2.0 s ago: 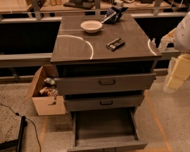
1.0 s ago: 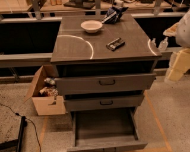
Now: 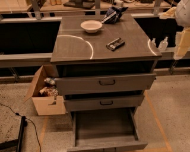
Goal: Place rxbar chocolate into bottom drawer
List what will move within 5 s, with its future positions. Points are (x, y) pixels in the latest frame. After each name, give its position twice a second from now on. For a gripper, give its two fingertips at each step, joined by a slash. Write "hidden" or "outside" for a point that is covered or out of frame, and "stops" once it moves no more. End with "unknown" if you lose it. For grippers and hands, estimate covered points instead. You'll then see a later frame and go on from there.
robot gripper with yellow fingers: (177, 58)/(160, 18) (169, 54)/(154, 16) (160, 51)/(149, 14) (151, 47)/(145, 13) (139, 45)/(145, 13) (131, 45)/(142, 20) (123, 50)/(135, 30) (118, 51)/(128, 32) (113, 51)/(123, 32) (113, 52)/(123, 34) (112, 52)/(121, 37)

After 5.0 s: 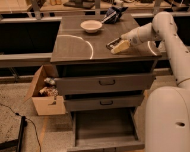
black rxbar chocolate bar: (115, 44) (114, 45) (113, 45) (113, 45) (115, 46) (117, 46) (129, 46) (138, 51) (139, 63) (139, 67) (137, 76)
robot gripper with yellow fingers: (112, 52)/(121, 37) (112, 51)/(117, 39) (112, 50)/(115, 41) (112, 50)/(115, 41) (114, 50)/(117, 41) (116, 51)/(120, 40) (130, 52)/(130, 37) (141, 58)/(137, 40) (142, 70)/(136, 52) (142, 74)/(136, 55) (140, 84)/(135, 64)

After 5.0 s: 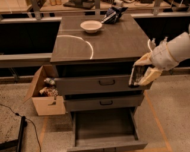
black rxbar chocolate bar: (137, 76) (131, 96) (121, 113) (113, 125) (114, 125) (116, 126) (115, 126) (113, 126) (110, 127) (109, 128) (108, 128)
robot gripper with yellow fingers: (140, 84)/(135, 64) (131, 104)/(129, 85) (121, 121)/(120, 103) (114, 131)/(114, 115) (114, 132)/(114, 116) (115, 132)/(116, 118) (113, 131)/(116, 119) (111, 131)/(114, 120) (109, 132)/(112, 122) (108, 132)/(111, 122) (107, 132)/(110, 123)

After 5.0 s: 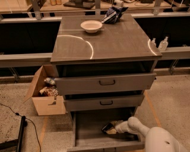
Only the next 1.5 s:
robot gripper with yellow fingers: (107, 132)/(110, 123) (107, 134)/(112, 121) (111, 135)/(120, 117) (115, 134)/(126, 114)

